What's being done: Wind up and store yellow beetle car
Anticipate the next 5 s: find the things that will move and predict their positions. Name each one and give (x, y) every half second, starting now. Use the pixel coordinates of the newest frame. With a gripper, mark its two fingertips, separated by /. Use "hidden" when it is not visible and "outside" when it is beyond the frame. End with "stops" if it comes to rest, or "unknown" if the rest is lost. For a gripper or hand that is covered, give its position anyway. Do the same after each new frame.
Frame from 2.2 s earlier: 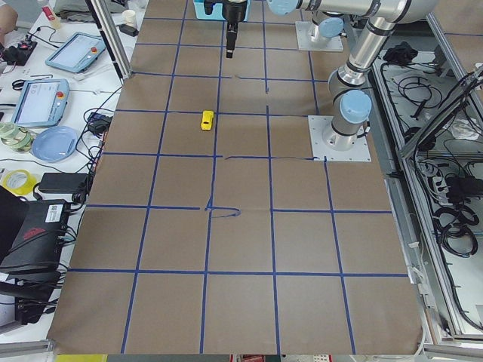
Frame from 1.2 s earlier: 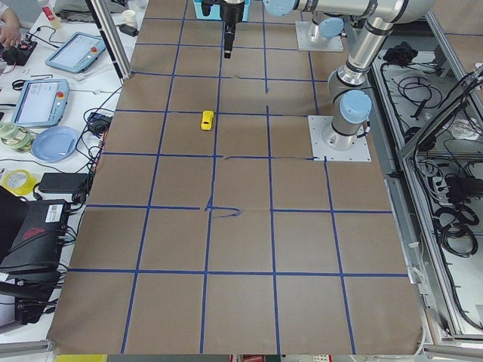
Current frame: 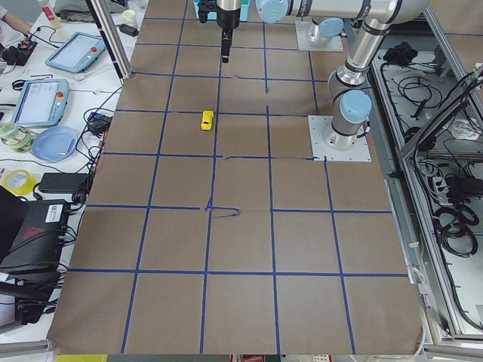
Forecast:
robot's left gripper: (225, 63)/(227, 48) (224, 62)/(227, 48) (223, 63)/(226, 48) (217, 67)/(222, 53) (208, 81)/(221, 69) (198, 99)/(217, 95) (197, 108)/(216, 107) (197, 113)/(215, 114) (198, 119)/(216, 119) stops

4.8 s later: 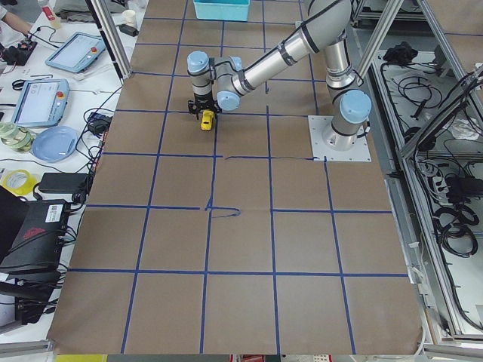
yellow beetle toy car: (207, 120) (207, 120) (207, 121) (206, 124) (206, 132) (205, 139) (205, 147) hidden hidden hidden hidden
robot's left gripper: (199, 119)/(216, 118) (202, 118)/(215, 118) (204, 119)/(213, 119) (203, 123)/(211, 122) (202, 131)/(211, 130) (202, 138)/(211, 138) (202, 146)/(211, 145) (200, 147)/(211, 147) (195, 144)/(214, 143) (194, 134)/(214, 133) (198, 102)/(217, 97)

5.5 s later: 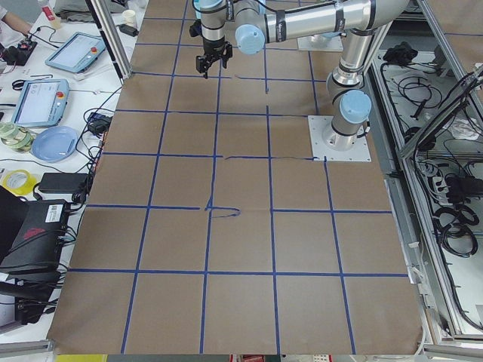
robot's left gripper: (208, 77)/(225, 67) (221, 64)/(232, 51) (226, 61)/(230, 45) (227, 63)/(227, 48) stops
robot's right gripper: outside outside (234, 1)/outside (235, 15)/(221, 10) (228, 26)/(212, 22) (227, 34)/(212, 33) (228, 38)/(214, 38) (225, 38)/(218, 38) (218, 23)/(211, 23) (216, 1)/outside outside

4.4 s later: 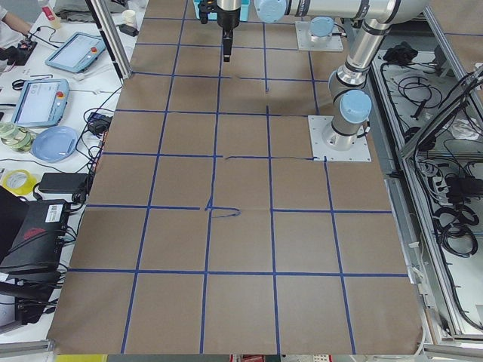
robot's right gripper: (215, 4)/(208, 2) outside outside (230, 5)/(223, 5) (231, 1)/outside outside outside outside outside outside outside

